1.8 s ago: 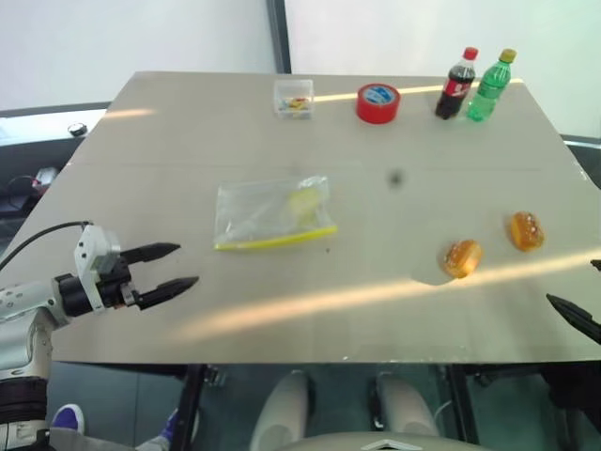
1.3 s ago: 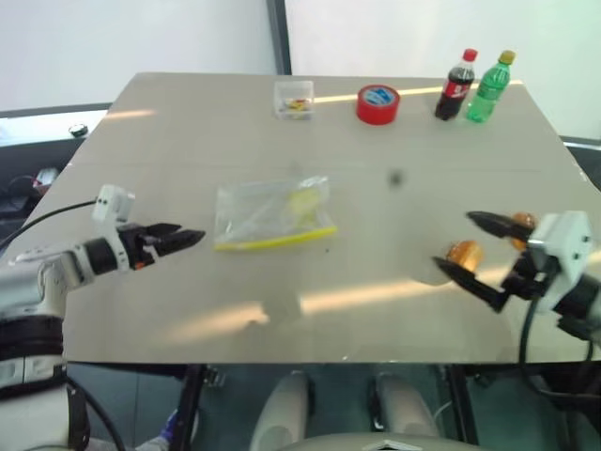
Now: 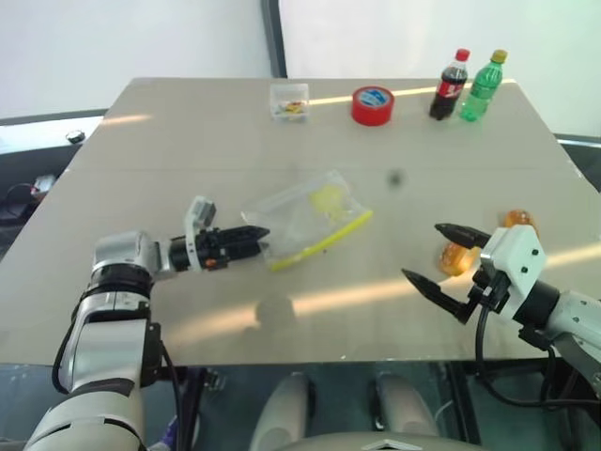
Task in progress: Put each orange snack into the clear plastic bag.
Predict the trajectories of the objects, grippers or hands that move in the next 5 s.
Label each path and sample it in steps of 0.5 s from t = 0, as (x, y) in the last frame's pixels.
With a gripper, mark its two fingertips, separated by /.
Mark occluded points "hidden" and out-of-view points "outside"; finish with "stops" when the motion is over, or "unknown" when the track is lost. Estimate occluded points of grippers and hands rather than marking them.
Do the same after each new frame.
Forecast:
clear plastic bag with yellow zipper: (307, 219) (326, 218) (339, 210) (338, 195) (340, 185) (349, 185) (359, 189) (349, 185) (344, 184) (347, 181) (349, 180)
left gripper: (270, 231)/(269, 245) (304, 224)/(296, 244) (328, 213)/(319, 229) (328, 199)/(325, 202) (318, 189)/(317, 192) (311, 195)/(310, 198) (311, 193)/(321, 209) (324, 194)/(339, 217) (332, 201)/(339, 210) (320, 191)/(323, 195) (311, 184)/(311, 187)
right gripper: (401, 269)/(434, 225) (397, 268)/(430, 225) (390, 264)/(422, 222) (383, 237)/(411, 198) (385, 195)/(405, 166) (396, 174)/(405, 159) (396, 166)/(398, 162) (378, 164)/(380, 161) (374, 163)/(377, 160) (375, 192)/(388, 172) (368, 205)/(384, 181)

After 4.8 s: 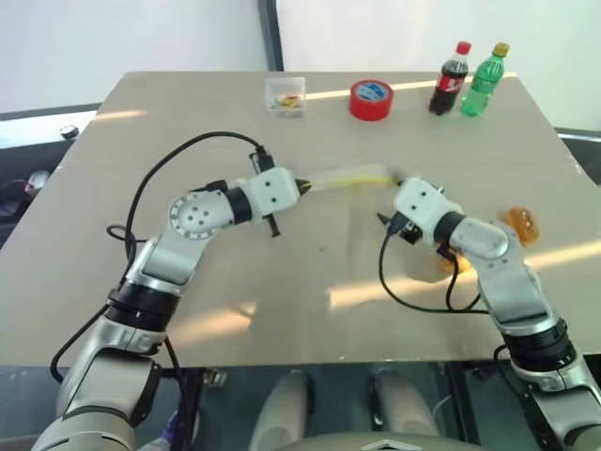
clear plastic bag with yellow zipper: (349, 179) (349, 181) (349, 180) (349, 183) (346, 187) (349, 197) (347, 199) (349, 193) (362, 182) stops
left gripper: (311, 183)/(311, 186) (312, 185)/(312, 188) (312, 184)/(313, 188) (318, 194)/(318, 197) (316, 203)/(316, 207) (318, 205)/(318, 209) (316, 202)/(316, 206) (320, 192)/(320, 195) (322, 185)/(323, 189) stops
right gripper: (377, 213)/(397, 181) (356, 193)/(364, 181) (342, 188)/(346, 184) (341, 190)/(344, 187) (356, 197)/(359, 194) (353, 201)/(357, 196) (355, 217)/(370, 192) (360, 216)/(377, 177) (393, 216)/(433, 188) (434, 252)/(474, 237) (445, 252)/(470, 242)

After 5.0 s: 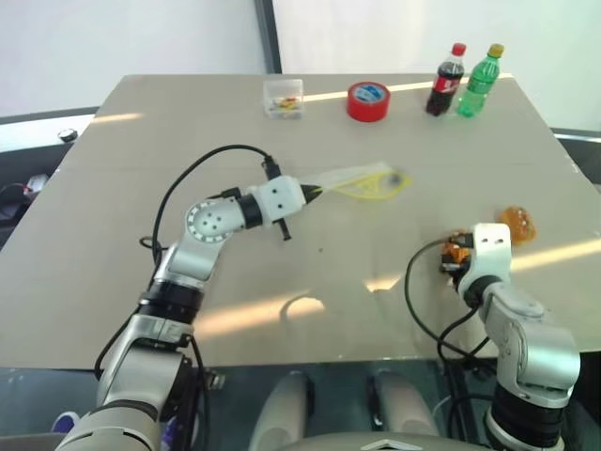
clear plastic bag with yellow zipper: (359, 181) (366, 193) (362, 222) (364, 225) (399, 222) (396, 195) (375, 197) stops
orange bread roll: (458, 248) (397, 208) (381, 216) (369, 226) (401, 234) (395, 210) (374, 198) (367, 194) stops
orange bread roll with seeds: (517, 225) (520, 226) (520, 226) (520, 226) (518, 225) (521, 225) (522, 225) (522, 226) (521, 226) (484, 214) (410, 203)
left gripper: (321, 187)/(322, 191) (328, 193)/(329, 197) (332, 228)/(332, 233) (332, 221)/(332, 225) (351, 197)/(352, 202) (350, 176)/(350, 181) (327, 193)/(327, 199) (324, 201)/(323, 206) (332, 202)/(332, 207) stops
right gripper: (445, 252)/(470, 242) (389, 222)/(412, 210) (371, 229)/(393, 215) (358, 234)/(393, 209) (396, 228)/(428, 207) (358, 197)/(390, 174) (364, 217)/(392, 188) (412, 222)/(443, 195) (487, 230)/(523, 216) (475, 224)/(498, 213) (406, 215)/(426, 202)

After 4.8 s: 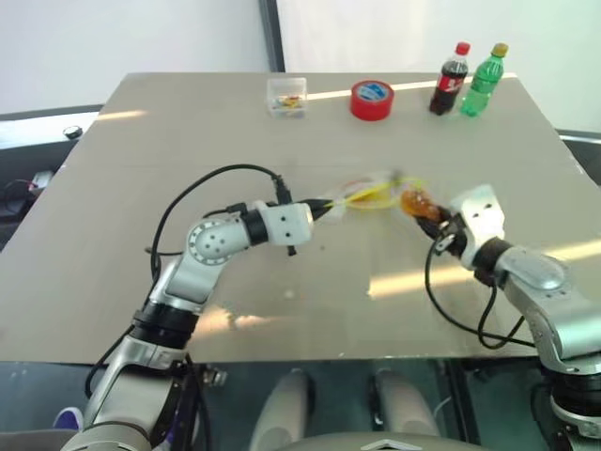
clear plastic bag with yellow zipper: (373, 195) (369, 197) (362, 200) (354, 204) (356, 196) (367, 176) (379, 156) (370, 184) (362, 207) stops
orange bread roll: (367, 193) (365, 193) (362, 193) (359, 193) (363, 187) (375, 173) (387, 159) (384, 178) (379, 196) stops
orange bread roll with seeds: (420, 205) (395, 201) (385, 206) (374, 210) (375, 201) (386, 179) (398, 157) (390, 188) (381, 216) stops
left gripper: (332, 201)/(332, 206) (332, 210)/(332, 214) (325, 206)/(326, 210) (319, 202)/(320, 206) (319, 188)/(320, 192) (324, 162)/(325, 166) (329, 135)/(330, 140) (324, 177)/(325, 182) (322, 207)/(322, 212) (326, 205)/(326, 210) (328, 206)/(328, 210)
right gripper: (415, 217)/(436, 204) (392, 212)/(412, 198) (397, 223)/(417, 199) (403, 233)/(421, 200) (404, 220)/(419, 188) (417, 184)/(427, 162) (430, 148)/(435, 136) (431, 202)/(438, 184) (379, 235)/(388, 207) (337, 222)/(341, 199) (329, 216)/(331, 200)

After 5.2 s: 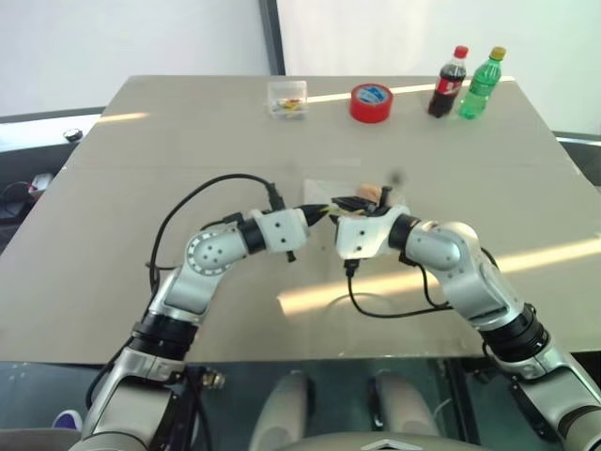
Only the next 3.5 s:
clear plastic bag with yellow zipper: (359, 204) (359, 204) (359, 204) (359, 204) (359, 205) (361, 206) (364, 203) (373, 191)
orange bread roll with seeds: (377, 213) (377, 213) (377, 213) (377, 213) (378, 214) (379, 214) (381, 211) (385, 197)
left gripper: (328, 206)/(328, 210) (328, 205)/(328, 210) (328, 205)/(328, 210) (328, 205)/(328, 210) (329, 205)/(329, 210) (331, 205)/(331, 210) (326, 201)/(326, 206) (319, 172)/(320, 177)
right gripper: (329, 215)/(331, 199) (329, 215)/(331, 199) (332, 212)/(332, 204) (331, 219)/(333, 198) (332, 218)/(335, 200) (336, 214)/(337, 208) (394, 216)/(395, 210) (429, 187)/(431, 181)

